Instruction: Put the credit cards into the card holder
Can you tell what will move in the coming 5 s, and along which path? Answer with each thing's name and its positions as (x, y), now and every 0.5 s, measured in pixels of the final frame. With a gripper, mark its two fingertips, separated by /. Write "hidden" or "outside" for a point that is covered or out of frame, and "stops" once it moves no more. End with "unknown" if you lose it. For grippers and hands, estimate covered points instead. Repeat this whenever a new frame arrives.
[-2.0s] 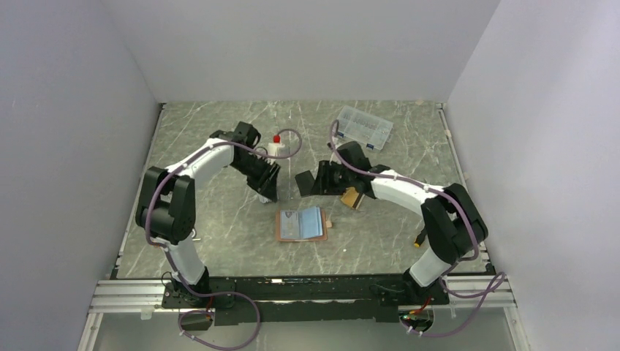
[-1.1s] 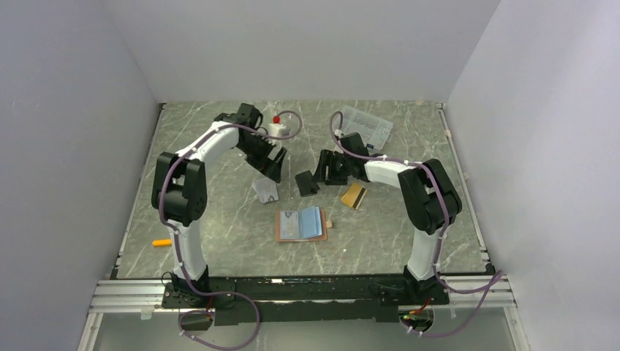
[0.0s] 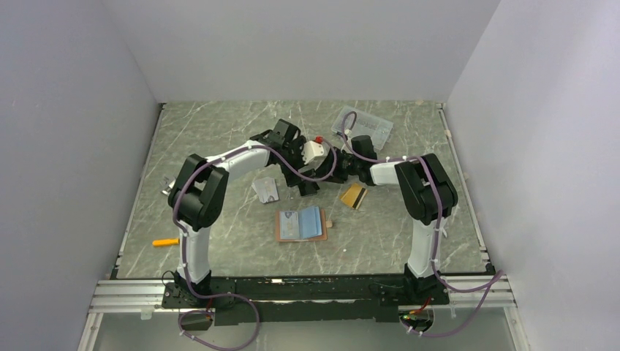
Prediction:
black credit card: (306, 183) (306, 183) (306, 183) (306, 183) (313, 182) (320, 178) (320, 169) (305, 168) (301, 169) (298, 168) (302, 174)
robot's left gripper: (297, 162)/(303, 183) (299, 163)/(303, 185) (302, 161)/(305, 185) (304, 160)/(307, 183) (307, 159)/(310, 181) (286, 154)/(294, 174) (280, 159)/(291, 167) (293, 174)/(296, 173) (295, 165)/(295, 165) (293, 163)/(293, 163) (295, 168)/(295, 168)
robot's right gripper: (313, 176)/(320, 179) (312, 176)/(319, 179) (314, 176)/(319, 180) (317, 181)/(320, 185) (318, 185)/(318, 186) (323, 185)/(323, 185) (322, 176)/(322, 176) (308, 174)/(308, 175) (304, 176)/(304, 176) (300, 175)/(301, 175) (302, 168)/(302, 168)

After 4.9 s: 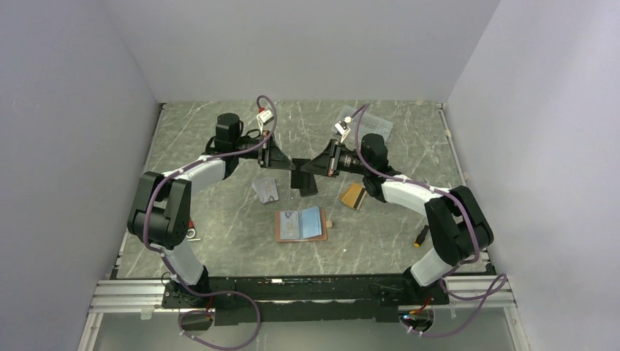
black credit card: (301, 174) (303, 178) (321, 215) (327, 218) (326, 219) (323, 217) (312, 215) (305, 221) (308, 225) stops
robot's left gripper: (295, 168)/(295, 168) (294, 169)/(294, 168) (282, 204)/(285, 203) (281, 210)/(285, 210) (281, 213)/(284, 213) (281, 213)/(284, 213) (277, 211)/(281, 212) (275, 212)/(280, 211) (275, 218)/(281, 216) (282, 227)/(289, 225) (285, 223)/(291, 219)
robot's right gripper: (301, 168)/(302, 168) (302, 170)/(302, 170) (323, 210)/(323, 210) (329, 213)/(329, 213) (328, 212)/(328, 212) (324, 211)/(324, 211) (312, 208)/(312, 208) (307, 217)/(307, 217) stops

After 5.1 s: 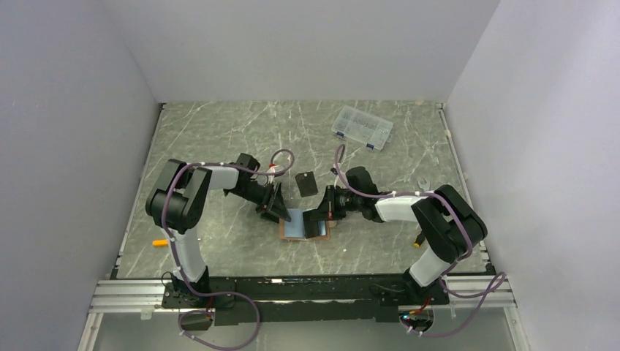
robot's right gripper: (311, 218)/(312, 218) (312, 211)/(312, 211) (310, 209)/(310, 209) (311, 213)/(311, 213) (311, 213)/(311, 213) (312, 214)/(312, 214) (309, 219)/(309, 219) (307, 223)/(307, 223) (305, 222)/(305, 223) (303, 221)/(305, 222) (299, 222)/(308, 222)

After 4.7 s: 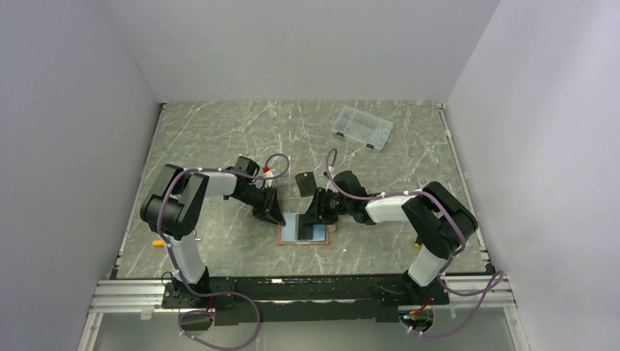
robot's right gripper: (302, 220)/(309, 221) (299, 223)/(308, 222) (299, 227)/(310, 225) (301, 232)/(311, 230) (293, 233)/(303, 230) (288, 231)/(298, 228) (300, 223)/(306, 222) (300, 223)/(307, 222) (304, 224)/(310, 223) (309, 213)/(309, 213) (307, 221)/(307, 221)

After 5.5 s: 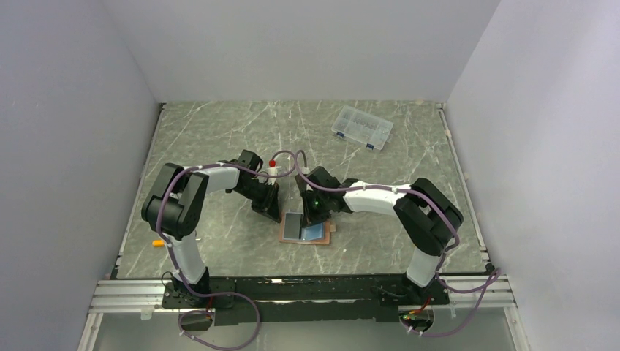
gold credit card: hidden hidden hidden (354, 196) (354, 196) (354, 196) (353, 196) (351, 195) (345, 192) stops
robot's left gripper: (281, 220)/(281, 220) (281, 216)/(282, 216) (265, 174)/(279, 187) (273, 136)/(284, 147) (299, 151)/(308, 162) (322, 141)/(331, 155) (326, 166)/(339, 173) (328, 179)/(337, 182) (330, 180)/(333, 181) (324, 178)/(333, 182) (329, 178)/(339, 185)
robot's right gripper: (303, 225)/(303, 225) (303, 221)/(309, 220) (334, 186)/(348, 191) (360, 190)/(375, 201) (360, 192)/(374, 203) (360, 190)/(374, 201) (359, 189)/(370, 198) (350, 185)/(359, 195) (342, 187)/(351, 196) stops

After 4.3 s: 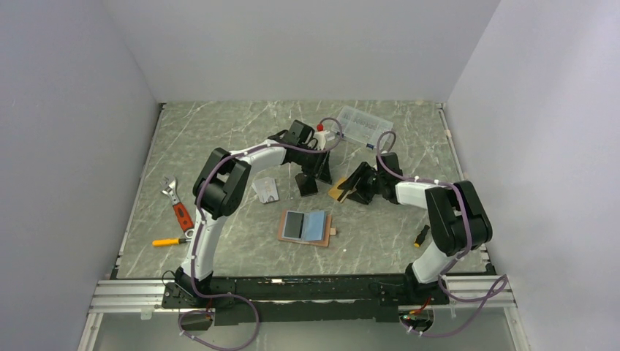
robot's left gripper: (327, 181)/(332, 183) (326, 178)/(336, 182) (332, 179)/(341, 186) (330, 178)/(338, 185) (328, 175)/(337, 183) (330, 176)/(338, 184) (331, 177)/(339, 185) (335, 179)/(342, 188) (337, 181)/(344, 190) stops

